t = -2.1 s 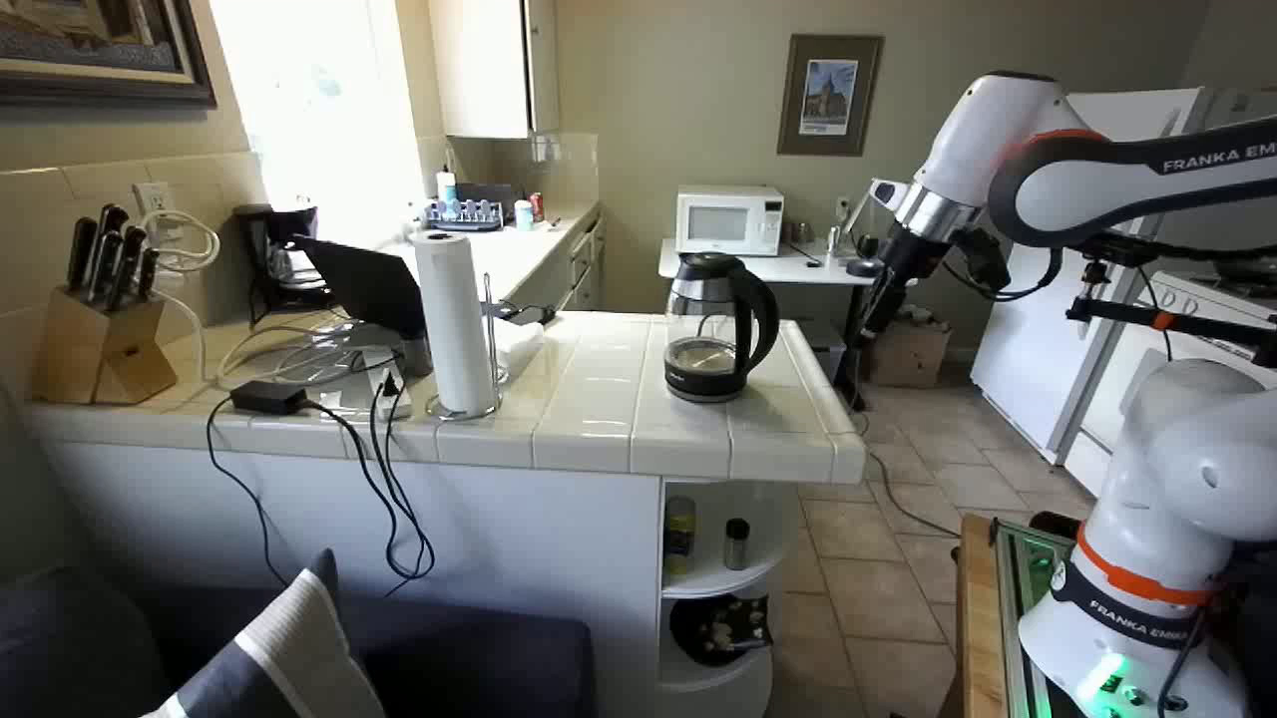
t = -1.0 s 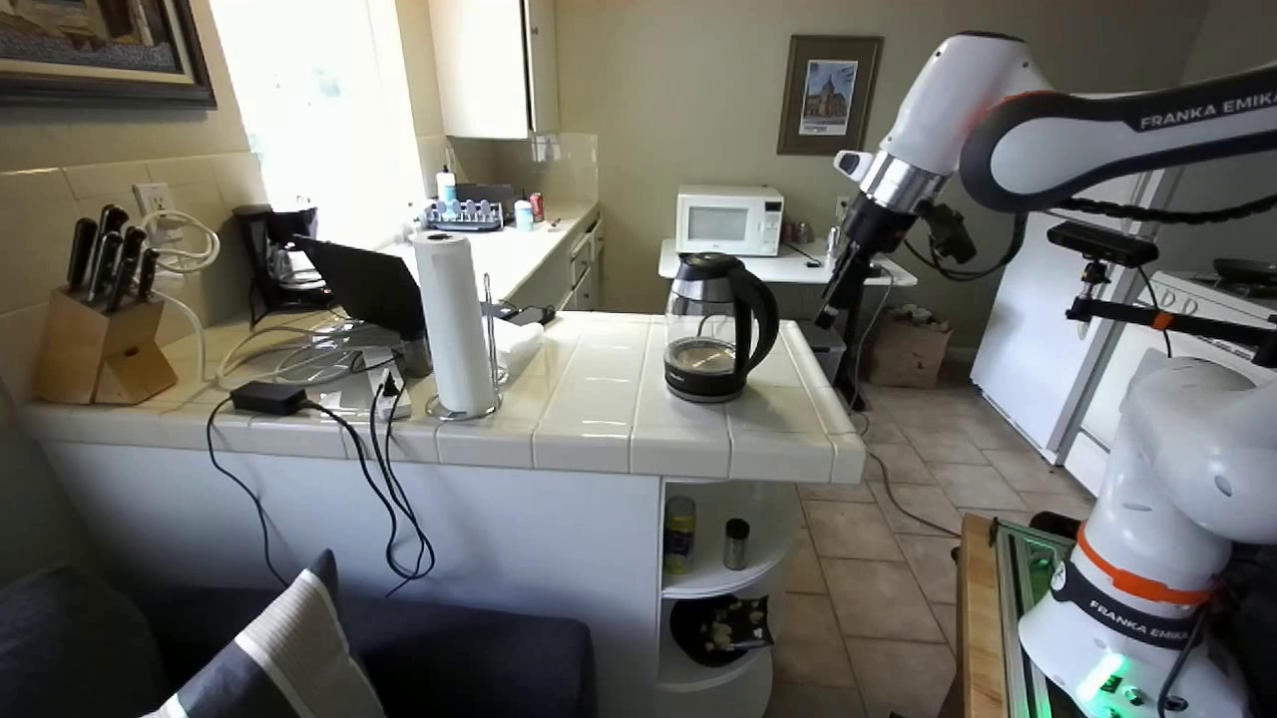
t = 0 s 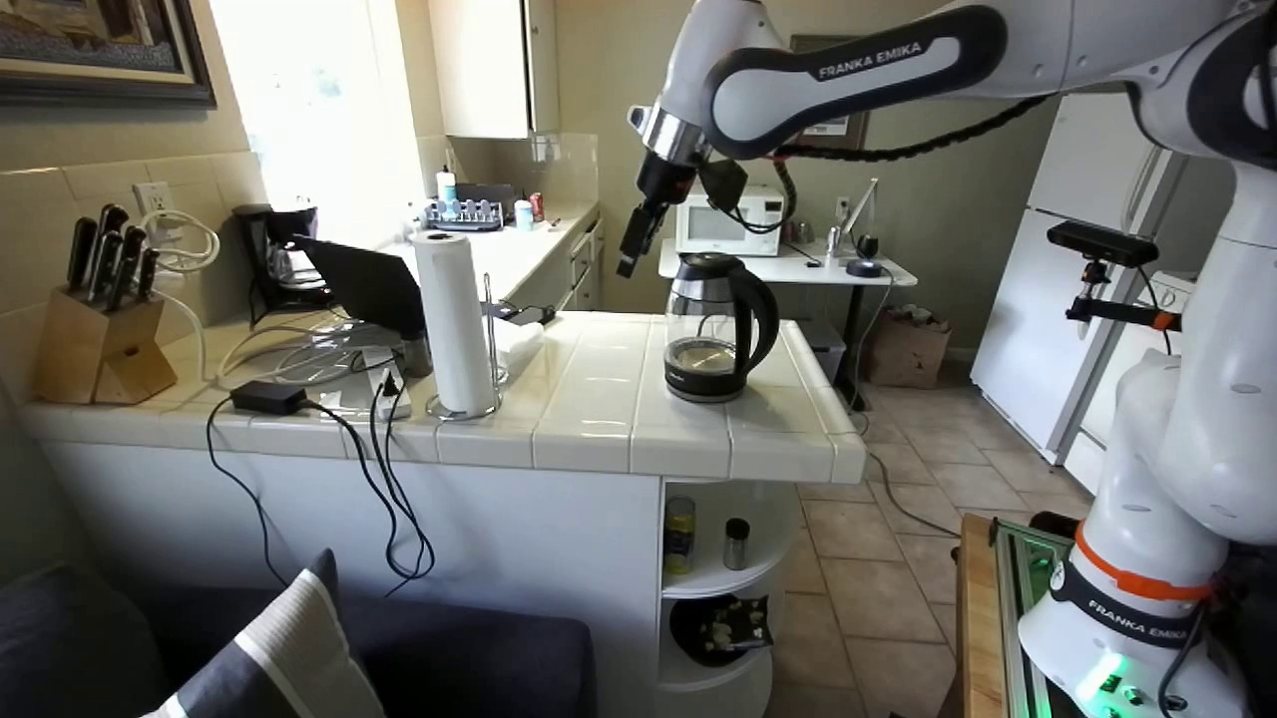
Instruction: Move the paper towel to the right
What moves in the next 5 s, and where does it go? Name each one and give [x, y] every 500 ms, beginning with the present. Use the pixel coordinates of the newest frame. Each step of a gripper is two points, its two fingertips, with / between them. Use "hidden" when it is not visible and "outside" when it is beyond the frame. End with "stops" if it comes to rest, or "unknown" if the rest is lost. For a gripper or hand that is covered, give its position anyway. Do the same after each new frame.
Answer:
paper towel roll with metal holder: [457, 325] [457, 325] [457, 325] [457, 325] [457, 325] [457, 325] [457, 325] [457, 325] [457, 325] [479, 325] [502, 324]
gripper: [639, 252]/[624, 274] [564, 268]/[540, 288] [537, 278]/[506, 295] [537, 275]/[506, 292] [527, 265]/[497, 282] [515, 263]/[487, 276] [493, 285]/[477, 292] [479, 294]/[470, 299] [480, 295]/[474, 298] [500, 293]/[493, 297] [518, 287]/[511, 291]

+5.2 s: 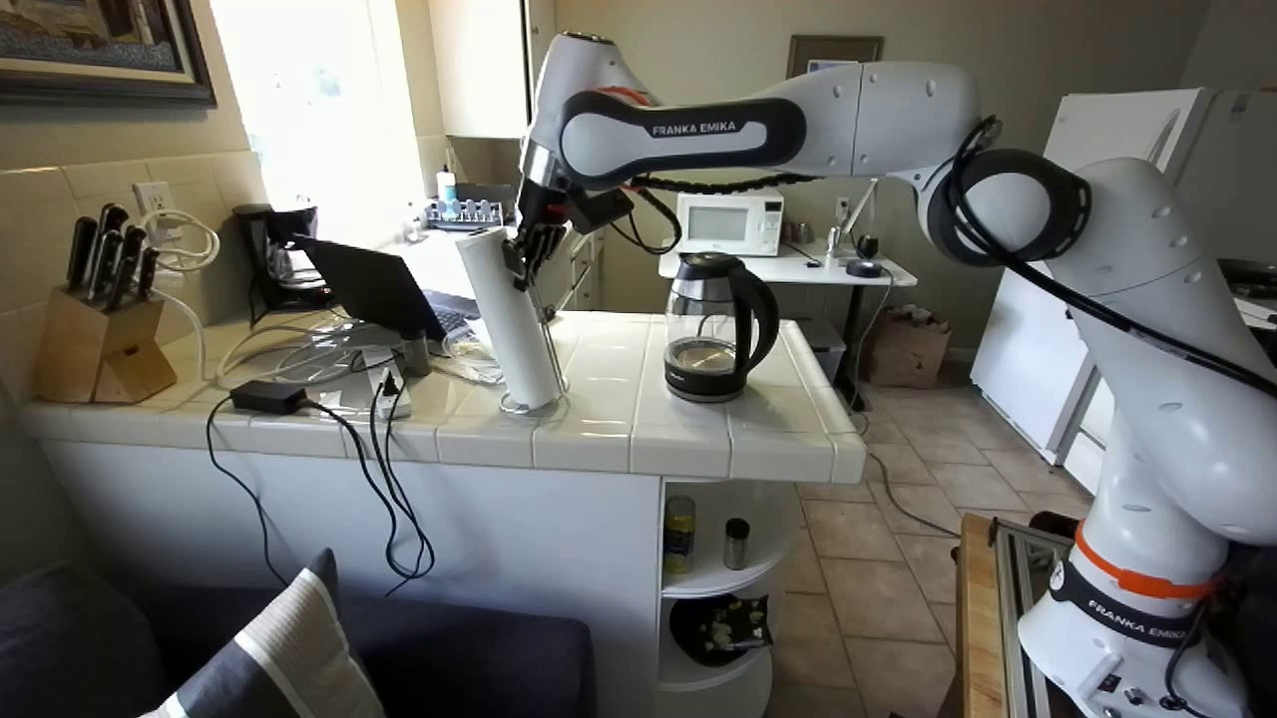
paper towel roll with metal holder: [511, 323] [527, 323] [541, 323] [562, 323] [589, 325] [605, 325] stops
gripper: [527, 284]/[521, 288] [545, 285]/[538, 288] [563, 301]/[554, 303] [582, 305]/[571, 306] [605, 303]/[594, 303] [622, 300]/[611, 299] [636, 305]/[621, 305] [654, 307]/[608, 308] [651, 313]/[594, 314] [672, 281]/[623, 295] [686, 227]/[661, 248]

